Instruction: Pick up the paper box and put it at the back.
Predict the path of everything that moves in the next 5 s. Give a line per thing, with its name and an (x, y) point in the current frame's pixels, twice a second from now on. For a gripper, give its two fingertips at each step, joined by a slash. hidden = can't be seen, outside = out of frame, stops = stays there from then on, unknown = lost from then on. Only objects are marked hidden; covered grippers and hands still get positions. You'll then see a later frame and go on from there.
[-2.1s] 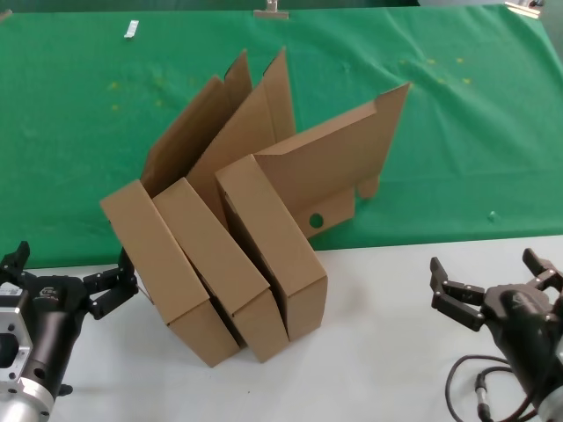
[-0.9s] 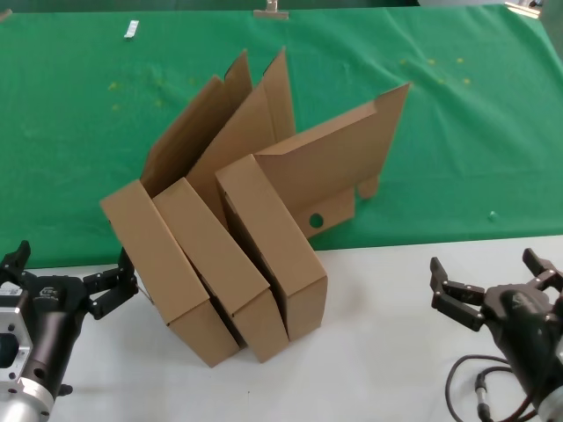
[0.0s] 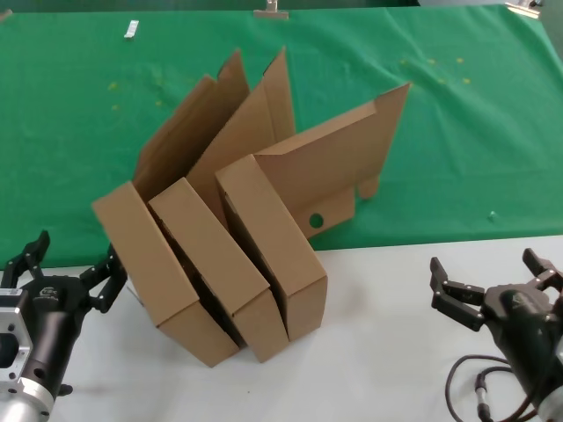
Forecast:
left gripper: (45, 232)/(114, 237) (66, 228)/(99, 231) (77, 228)/(88, 229) (79, 228)/(86, 229) (75, 228)/(88, 229) (61, 228)/(101, 231) (40, 234)/(116, 239) (33, 238)/(121, 243) (29, 241)/(123, 245) (25, 244)/(125, 248) (25, 244)/(125, 248)
right gripper: (435, 259)/(527, 251) (435, 259)/(527, 251) (435, 259)/(527, 251) (435, 259)/(527, 251) (435, 259)/(527, 251) (435, 259)/(527, 251) (435, 259)/(527, 251) (455, 263)/(537, 251) (480, 268)/(550, 252) (505, 273)/(561, 253) (458, 355)/(486, 291)

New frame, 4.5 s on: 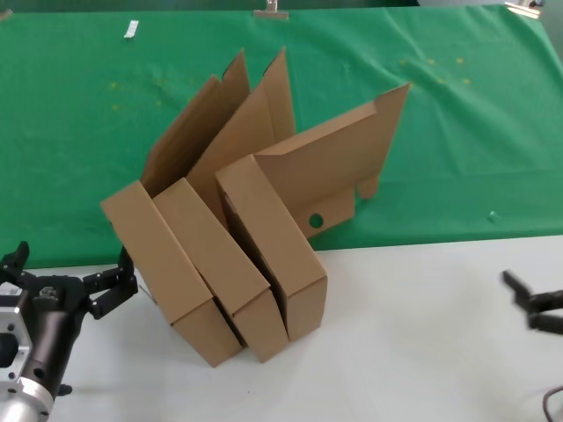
brown cardboard box: (297, 201) (297, 201) (297, 201) (297, 201) (297, 202) (297, 204) (297, 206) (302, 203) (355, 195) (440, 160) (482, 84)
right gripper: (505, 273)/(561, 253) (458, 355)/(486, 291) (415, 411)/(419, 313) (388, 368)/(391, 278) (357, 357)/(355, 280) (337, 340)/(338, 291) (317, 323)/(321, 302) (318, 308)/(323, 301) (352, 285)/(357, 279) (405, 237)/(411, 232) (460, 161)/(466, 156)

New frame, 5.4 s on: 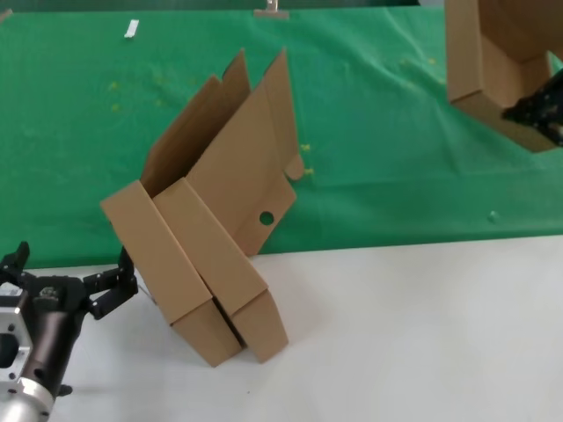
brown cardboard box: (520, 55) (533, 59) (539, 81) (531, 92) (523, 103) stops
right gripper: (503, 115)/(508, 111) (530, 127)/(535, 120) (530, 151)/(535, 143) (536, 156)/(548, 144) (541, 162)/(560, 145) (536, 174)/(560, 151) (529, 189)/(556, 158) (506, 205)/(540, 173) (460, 222)/(507, 199) (413, 240)/(473, 224) (403, 252)/(474, 241)

